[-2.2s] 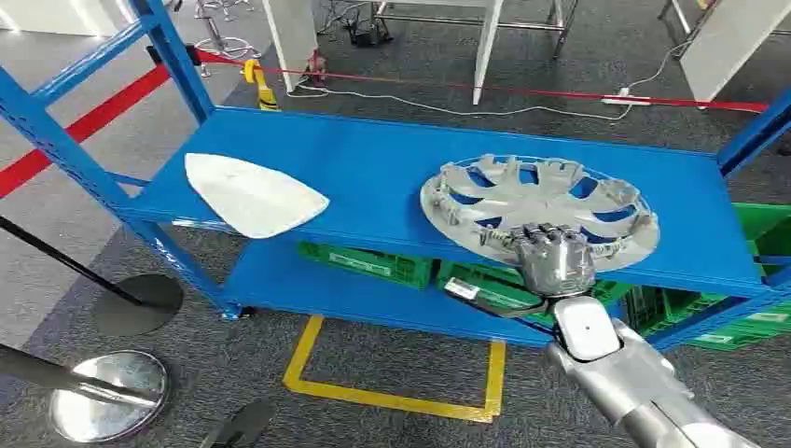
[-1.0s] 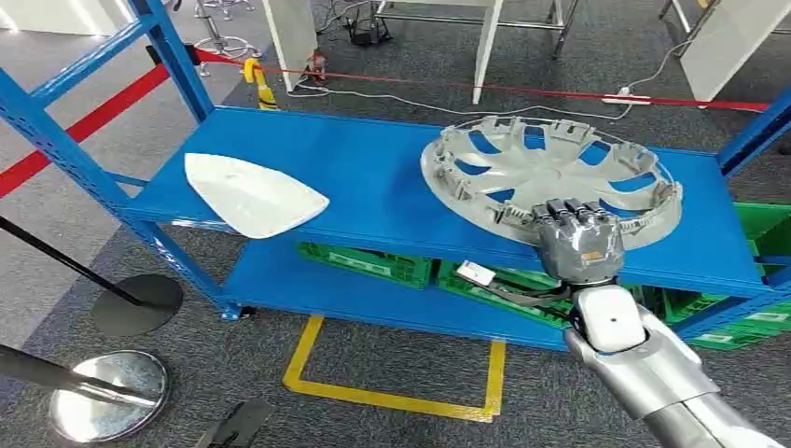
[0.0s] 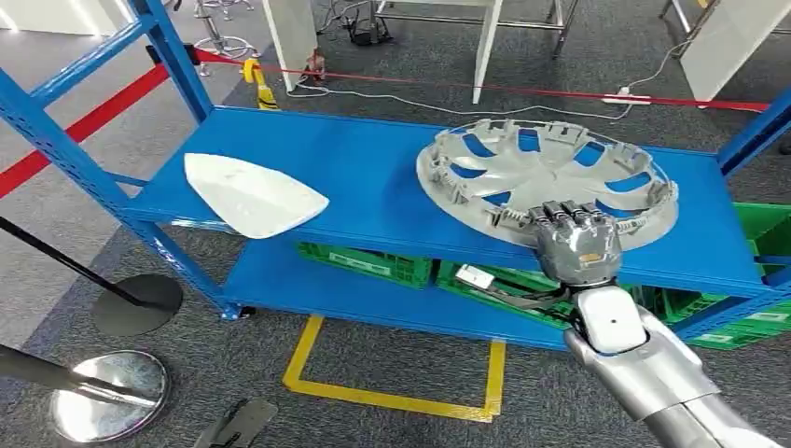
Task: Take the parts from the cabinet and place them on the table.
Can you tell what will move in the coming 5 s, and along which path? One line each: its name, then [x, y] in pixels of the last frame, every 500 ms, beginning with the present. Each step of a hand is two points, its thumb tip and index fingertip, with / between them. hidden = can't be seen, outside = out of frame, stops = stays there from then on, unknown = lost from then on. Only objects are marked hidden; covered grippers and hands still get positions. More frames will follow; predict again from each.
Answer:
grey plastic hubcap: [546, 187] [546, 186] [555, 185] [567, 185] [562, 187] [557, 189] [549, 190] [550, 188] [548, 187] [537, 187] [542, 182]
right robot hand: [543, 229]/[536, 212] [543, 229]/[535, 210] [547, 227]/[540, 208] [552, 226]/[545, 207] [549, 228]/[543, 209] [547, 229]/[540, 212] [539, 231]/[530, 213] [545, 228]/[537, 210] [545, 228]/[536, 210] [534, 230]/[524, 212] [528, 224]/[518, 206]

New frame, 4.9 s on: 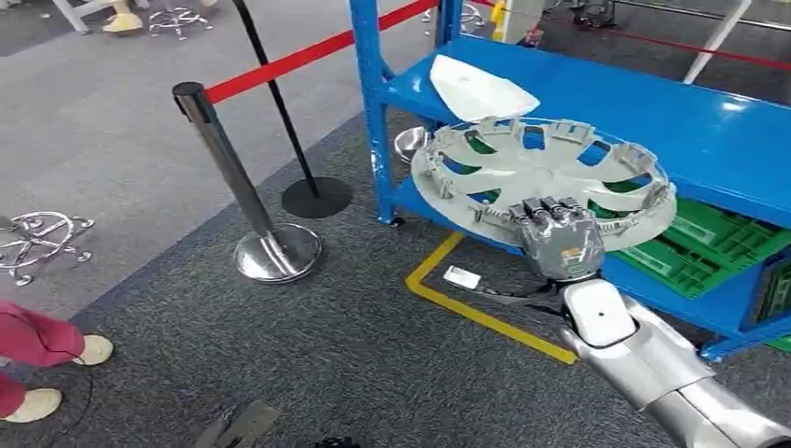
grey plastic hubcap: [544, 184] [533, 171] [564, 160] [568, 162] [608, 184] [658, 211] [707, 239] [756, 271] [767, 274] [773, 273] [750, 266]
right robot hand: [526, 225]/[517, 208] [533, 219]/[523, 200] [548, 208]/[539, 189] [564, 211]/[555, 193] [610, 242]/[602, 223] [664, 281]/[656, 260] [718, 319]/[709, 296] [775, 354]/[766, 328] [782, 356]/[775, 333] outside [771, 345]/[762, 322]
human hand (bystander) on the left: outside [12, 145]/[26, 145] [112, 120]/[132, 119] [239, 95]/[259, 99] [335, 84]/[353, 91] [424, 77]/[440, 85] [513, 69]/[526, 79] [633, 99]/[650, 111] [692, 108]/[707, 121] outside outside

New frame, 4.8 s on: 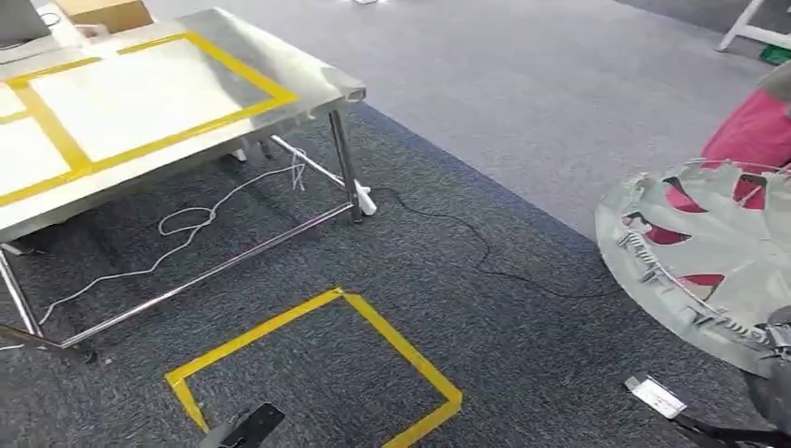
grey plastic hubcap: [758, 271] [739, 259] [711, 246] [668, 232] [635, 228] [615, 238] [615, 233] [643, 200] [658, 174] [672, 155] [685, 146]
right robot hand: [781, 353]/[772, 329] [755, 334]/[745, 311] [717, 312]/[708, 289] [663, 284]/[656, 263] [623, 271]/[616, 252] [603, 281]/[596, 262] [599, 273]/[591, 254] [615, 232]/[608, 213] [625, 202]/[618, 184] [635, 181]/[628, 162] [645, 171]/[638, 152]

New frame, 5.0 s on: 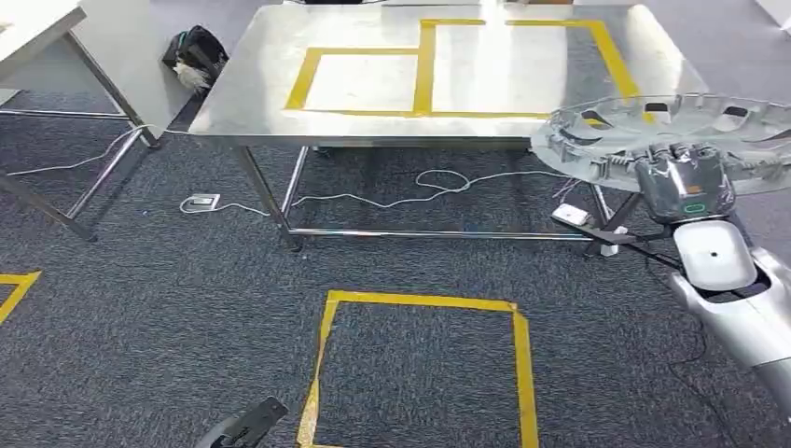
grey plastic hubcap: [685, 146] [662, 163] [640, 181] [637, 175] [633, 169] [624, 167] [606, 171] [599, 172] [591, 174] [581, 177] [562, 175]
right robot hand: [645, 171]/[638, 152] [628, 187]/[621, 170] [612, 204]/[604, 187] [612, 199]/[605, 181] [613, 194]/[605, 175] [607, 191]/[599, 172] [590, 192]/[582, 174] [586, 193]/[578, 175] [580, 198]/[572, 179] [572, 204]/[564, 186] [547, 205]/[557, 154]

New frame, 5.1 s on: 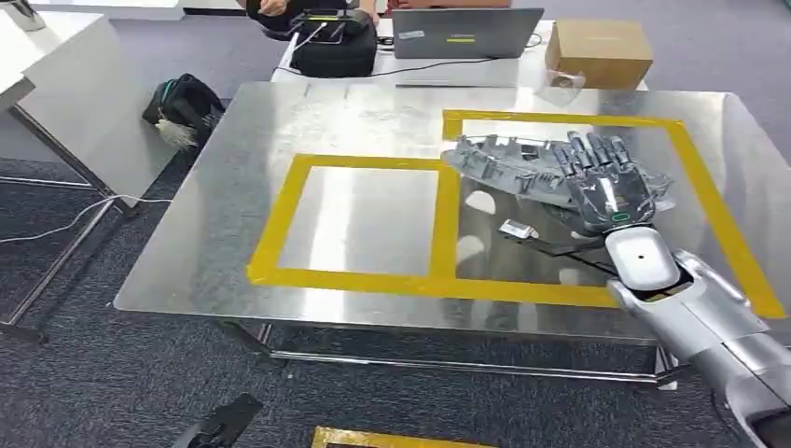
grey plastic hubcap: [559, 174] [563, 171] [564, 171] [542, 194] [535, 183] [533, 170] [532, 139] [530, 116] [527, 100] [523, 87] [519, 77]
right robot hand: [541, 205]/[556, 147] [534, 202]/[555, 144] [534, 203]/[555, 144] [535, 187]/[561, 131] [531, 182]/[559, 128] [532, 183]/[560, 129] [537, 186]/[567, 135] [560, 204]/[591, 153] [566, 214]/[597, 163] [568, 219]/[599, 168] [573, 222]/[606, 170]

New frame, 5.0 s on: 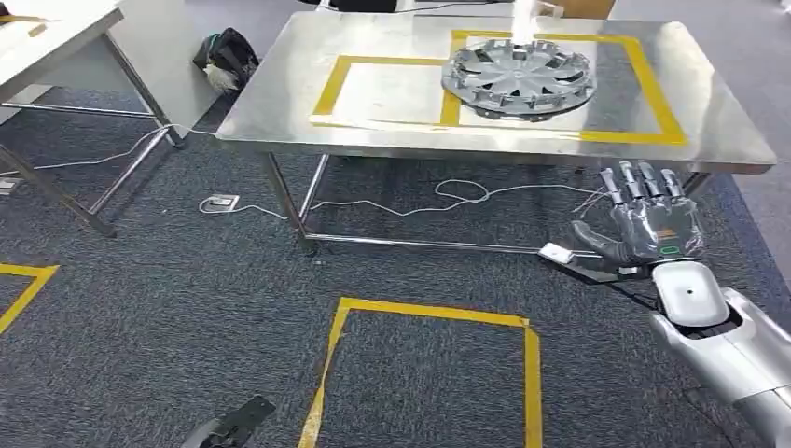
grey plastic hubcap: [519, 77] [573, 84] [628, 92] [682, 99] [765, 120] hidden hidden hidden hidden hidden hidden
right robot hand: [573, 222]/[606, 170] [576, 222]/[608, 170] [578, 222]/[610, 170] [580, 222]/[612, 171] [579, 223]/[612, 173] [579, 222]/[612, 171] [584, 226]/[616, 174] [585, 226]/[616, 174] [587, 225]/[618, 174] [591, 224]/[623, 174] [601, 232]/[634, 182]

